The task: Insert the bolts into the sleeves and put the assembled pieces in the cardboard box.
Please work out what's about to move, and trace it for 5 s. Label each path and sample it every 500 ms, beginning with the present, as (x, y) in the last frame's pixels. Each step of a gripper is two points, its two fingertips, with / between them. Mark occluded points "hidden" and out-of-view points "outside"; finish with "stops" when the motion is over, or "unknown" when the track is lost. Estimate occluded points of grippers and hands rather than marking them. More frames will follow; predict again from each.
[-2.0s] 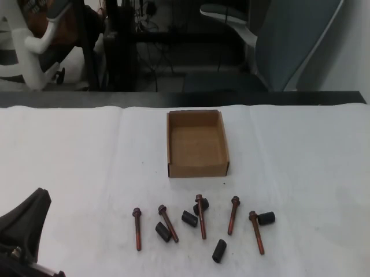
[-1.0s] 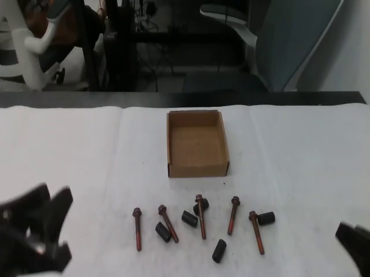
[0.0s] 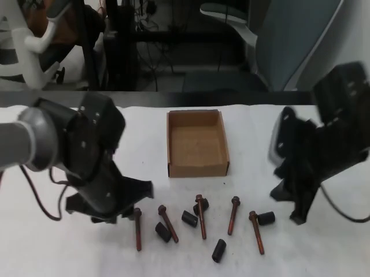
rusty bolt: (138, 229) (138, 229) (139, 229) (140, 222) (140, 216) (159, 153) (169, 125) (211, 148) (215, 150) (216, 156) hidden
black sleeve: (266, 219) (266, 219) (266, 219) hidden hidden hidden (220, 190) (213, 185) (216, 184) (216, 188) hidden
left gripper: (96, 220)/(128, 215) (115, 219)/(147, 211) (119, 227)/(151, 219) (127, 219)/(147, 215) (136, 210)/(144, 211) (154, 139)/(161, 144) (163, 107)/(172, 115) (206, 126)/(215, 135) (211, 129)/(219, 138) (213, 136)/(221, 146) (212, 149)/(224, 161)
right gripper: (273, 196)/(279, 173) (268, 220)/(275, 200) (265, 227)/(267, 207) (264, 222)/(266, 205) (263, 218)/(266, 204) (247, 150)/(253, 138) (214, 193)/(223, 178) (206, 187)/(217, 171) (208, 185)/(220, 169) (209, 188)/(220, 172) (213, 185)/(224, 167)

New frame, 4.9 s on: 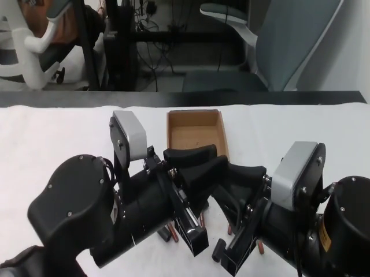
black sleeve: hidden (230, 176) hidden hidden hidden hidden (290, 208) (238, 195) (202, 185) (193, 181) (193, 180)
rusty bolt: (233, 215) (233, 215) (233, 215) (233, 214) (234, 214) (231, 205) (223, 140) (209, 140) (201, 144) (194, 142) (190, 138)
left gripper: (214, 148)/(226, 160) (202, 156)/(214, 165) (212, 175)/(223, 183) (222, 194)/(232, 201) (230, 211)/(239, 216) (229, 201)/(237, 205) (222, 124)/(230, 130) (205, 121)/(217, 129) (196, 123)/(210, 132) (190, 122)/(204, 131) (184, 116)/(198, 126)
right gripper: (210, 187)/(221, 167) (224, 179)/(235, 166) (264, 185)/(273, 172) (304, 190)/(310, 177) (336, 196)/(339, 181) (330, 205)/(334, 192) (284, 211)/(295, 194) (232, 198)/(243, 182) (195, 188)/(206, 172) (185, 185)/(197, 167) (186, 183)/(198, 165)

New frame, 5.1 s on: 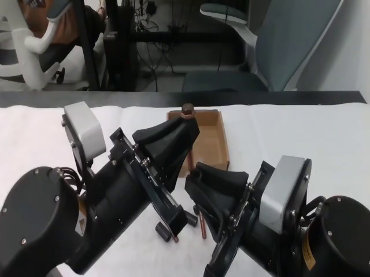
black sleeve: (194, 179) (194, 185) (212, 174) (229, 164) (239, 154) (222, 144) hidden hidden hidden hidden (207, 161)
rusty bolt: (190, 138) (194, 147) (212, 152) (230, 156) (241, 159) (224, 149) hidden hidden hidden hidden (207, 161)
left gripper: (184, 116)/(197, 126) (189, 125)/(202, 135) (190, 144)/(209, 160) (191, 162)/(216, 185) (193, 184)/(222, 211) (204, 221)/(226, 243) (208, 249)/(224, 271) (205, 238)/(219, 262) (208, 246)/(224, 266) (207, 251)/(218, 262) (216, 219)/(226, 231)
right gripper: (186, 182)/(198, 165) (186, 186)/(198, 168) (204, 176)/(215, 160) (222, 165)/(233, 151) (233, 154)/(243, 143) (216, 145)/(226, 137) (203, 143)/(214, 139) (210, 136)/(233, 131) (248, 158)/(282, 151) (255, 208)/(286, 204) (250, 218)/(280, 213)

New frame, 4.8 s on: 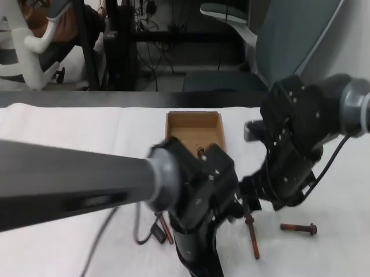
rusty bolt: (253, 237) (253, 237) (253, 237) (240, 184) (225, 144) (207, 158) (189, 173) (191, 175) (194, 175) (193, 168) (190, 157)
black sleeve: hidden (246, 165) (213, 181) (193, 194) (178, 206) (184, 206) (190, 207) (189, 213) (184, 208) (182, 190) (185, 166)
left gripper: (202, 254)/(214, 263) (236, 167)/(245, 183) (209, 181)/(216, 202) (190, 197)/(199, 213) (176, 209)/(185, 222) (182, 209)/(191, 222) (187, 208)/(196, 222) (185, 213)/(194, 227) (180, 207)/(189, 221) (179, 189)/(187, 202) (182, 164)/(190, 176)
right gripper: (249, 213)/(277, 208) (252, 225)/(283, 219) (238, 234)/(260, 227) (231, 179)/(244, 170) (221, 138)/(228, 126) (203, 150)/(212, 137) (186, 162)/(196, 148) (188, 165)/(198, 150) (191, 166)/(202, 151) (201, 179)/(214, 170) (215, 200)/(231, 203)

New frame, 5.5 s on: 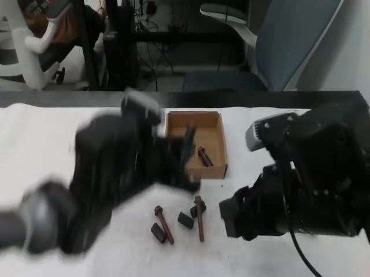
rusty bolt: (187, 147) (185, 121) (183, 95) (182, 80) hidden hidden hidden hidden (200, 144) hidden hidden
black sleeve: (188, 141) (186, 116) (183, 90) (182, 75) hidden hidden hidden hidden (202, 140) hidden hidden
rusty bolt: (199, 218) hidden hidden hidden hidden (202, 219) (209, 221) (216, 225) (219, 228) stops
black sleeve: (198, 209) hidden hidden hidden hidden hidden hidden hidden (209, 208) hidden hidden
left gripper: (185, 140)/(192, 149) (183, 114)/(189, 126) (181, 88)/(186, 102) (176, 53)/(180, 67) (173, 24)/(175, 36) (174, 25)/(176, 36) (173, 26)/(176, 38) (173, 56)/(179, 69) (185, 135)/(198, 151) (208, 208)/(225, 231) (211, 219)/(231, 249)
right gripper: (228, 221)/(249, 235) (210, 234)/(226, 232) (192, 247)/(204, 229) (180, 247)/(189, 221) (178, 231)/(187, 210) (180, 224)/(188, 209) (188, 214)/(193, 204) (217, 189)/(222, 178) (270, 179)/(274, 167) (298, 197)/(303, 185) (297, 195)/(302, 182)

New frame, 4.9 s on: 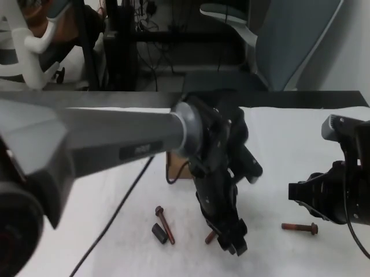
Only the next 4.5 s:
black sleeve: hidden hidden hidden (288, 224) (248, 212) (232, 198) (231, 198) (227, 201) stops
rusty bolt: (219, 228) (219, 228) (229, 210) (239, 161) (233, 159) (236, 162) (233, 164) (226, 159) (228, 160) (231, 162)
left gripper: (210, 219)/(231, 250) (213, 220)/(232, 245) (226, 204)/(235, 211) (243, 141)/(251, 154) (230, 138)/(242, 150) (234, 142)/(246, 154) (231, 144)/(243, 156) (225, 138)/(237, 149) (227, 139)/(238, 150) (230, 141)/(242, 153)
right gripper: (298, 196)/(303, 184) (294, 190)/(300, 177) (297, 207)/(303, 195) (282, 235)/(293, 219) (241, 222)/(251, 205) (224, 207)/(237, 190) (222, 207)/(236, 190) (220, 210)/(231, 194) stops

